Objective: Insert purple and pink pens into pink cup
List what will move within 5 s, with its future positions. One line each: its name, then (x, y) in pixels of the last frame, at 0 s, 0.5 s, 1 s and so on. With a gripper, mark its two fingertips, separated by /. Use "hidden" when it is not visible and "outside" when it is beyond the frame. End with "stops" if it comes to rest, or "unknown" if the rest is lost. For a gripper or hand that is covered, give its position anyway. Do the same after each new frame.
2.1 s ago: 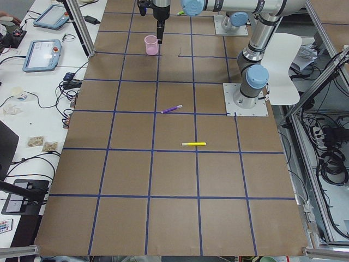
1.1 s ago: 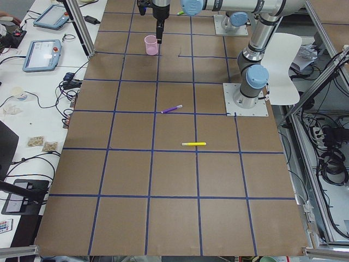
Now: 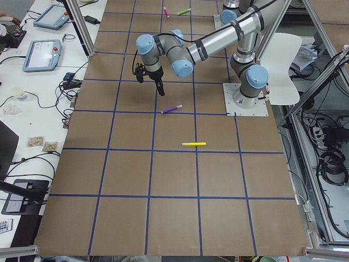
purple pen: (172, 109) (172, 109) (172, 109) (172, 109) (172, 109) (172, 109) (172, 109) (172, 109) (172, 109) (168, 103) (164, 97)
pink pen: (166, 12) (166, 12) (166, 12) (165, 11) (163, 9) (161, 6) (158, 4) (153, 5) (151, 7) (150, 14) (149, 23)
left gripper: (162, 96)/(161, 92) (161, 110)/(159, 105) (162, 113)/(160, 109) (163, 115)/(162, 110) (163, 115)/(162, 111) (164, 114)/(163, 111) (164, 114)/(163, 111) (164, 114)/(163, 111) (164, 114)/(163, 111) (160, 106)/(159, 104) (155, 99)/(155, 96)
right gripper: outside (162, 9)/(174, 9) (163, 13)/(173, 13) (163, 15)/(171, 16) (160, 13)/(167, 13) (158, 10)/(163, 11) (156, 8)/(159, 9) outside outside outside outside

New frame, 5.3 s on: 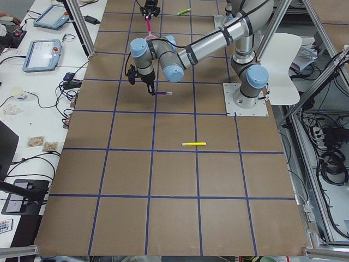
purple pen: (162, 93) (156, 76) (151, 60) (145, 43) (146, 34) (144, 31) (146, 33) (148, 36) (151, 39) (151, 41) (151, 43)
pink pen: (149, 27) (150, 32) (150, 38) (151, 44) stops
left gripper: (153, 95)/(153, 92) (148, 76)/(148, 74) (143, 58)/(143, 55) (138, 39)/(138, 37) (139, 30)/(140, 28) (138, 25)/(139, 24) (140, 27)/(140, 25) (142, 29)/(143, 27) (144, 32)/(145, 30) (142, 34)/(143, 31) (140, 37)/(141, 33)

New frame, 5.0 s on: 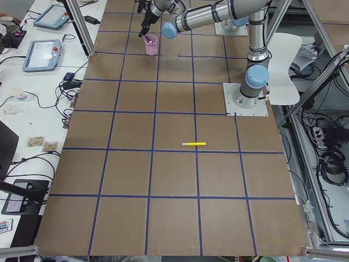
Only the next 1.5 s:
left gripper: (140, 37)/(141, 33) (149, 39)/(149, 35) (156, 40)/(156, 36) (160, 39)/(160, 35)

